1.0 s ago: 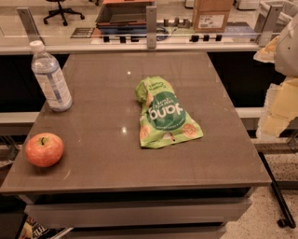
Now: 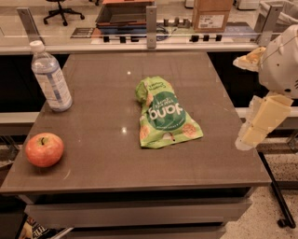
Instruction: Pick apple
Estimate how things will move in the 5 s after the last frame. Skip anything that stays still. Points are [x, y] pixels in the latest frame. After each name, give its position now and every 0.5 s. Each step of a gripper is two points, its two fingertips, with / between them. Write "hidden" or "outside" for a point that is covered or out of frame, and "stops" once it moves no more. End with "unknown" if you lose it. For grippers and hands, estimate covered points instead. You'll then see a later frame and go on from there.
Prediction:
robot gripper: [240, 146]/[234, 62] [215, 154]/[210, 73] [187, 160]/[186, 81] [159, 160]/[164, 82] [134, 161]/[138, 87] [119, 167]/[123, 94] [111, 168]/[115, 97] [98, 172]/[103, 103] [88, 175]/[95, 107] [75, 179]/[85, 112] [61, 182]/[73, 116]

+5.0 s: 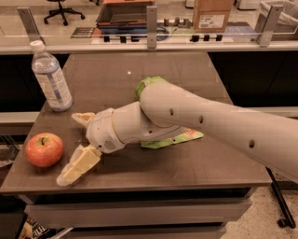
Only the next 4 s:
red apple: [44, 150] [44, 149] [43, 147] [42, 147] [40, 148] [39, 141] [41, 127] [40, 111] [32, 98]
robot gripper: [61, 182]/[73, 116] [52, 175]/[62, 122] [43, 168]/[51, 127] [36, 164]/[43, 132] [34, 166]/[42, 133] [34, 160]/[40, 125] [37, 145]/[42, 110] [37, 129]/[39, 93] [31, 117]/[30, 78]

